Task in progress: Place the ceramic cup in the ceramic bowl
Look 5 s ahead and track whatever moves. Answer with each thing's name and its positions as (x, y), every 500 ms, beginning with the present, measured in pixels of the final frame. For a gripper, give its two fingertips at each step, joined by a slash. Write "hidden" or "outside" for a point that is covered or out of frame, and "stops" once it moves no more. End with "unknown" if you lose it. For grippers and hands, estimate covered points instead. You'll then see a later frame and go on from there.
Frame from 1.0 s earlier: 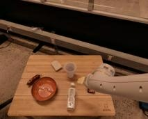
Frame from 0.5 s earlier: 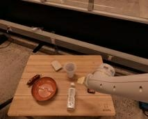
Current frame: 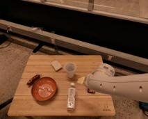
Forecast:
robot's right gripper: (79, 83)/(97, 88) (79, 83)/(97, 88) (79, 83)/(97, 88) (77, 82)/(95, 86) (73, 78)/(90, 81) (68, 74)/(85, 75) (65, 69)/(80, 70) (63, 63)/(77, 63) (64, 62)/(78, 61) (64, 61)/(79, 61) (70, 64)/(84, 64)

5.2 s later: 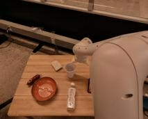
translucent white cup: (70, 70) (70, 70) (70, 70) (70, 70) (69, 71) (68, 73) (64, 76) (53, 83) (43, 87) (40, 87) (40, 87)
robot's right gripper: (73, 64)/(87, 65) (75, 65)/(89, 67) (73, 68)/(88, 69) (70, 71)/(85, 71) (69, 71)/(83, 71) (72, 73)/(77, 73) (69, 76)/(70, 76) (59, 84)/(60, 84) (50, 85)/(51, 85) (44, 85)/(49, 82) (39, 89)/(52, 81)

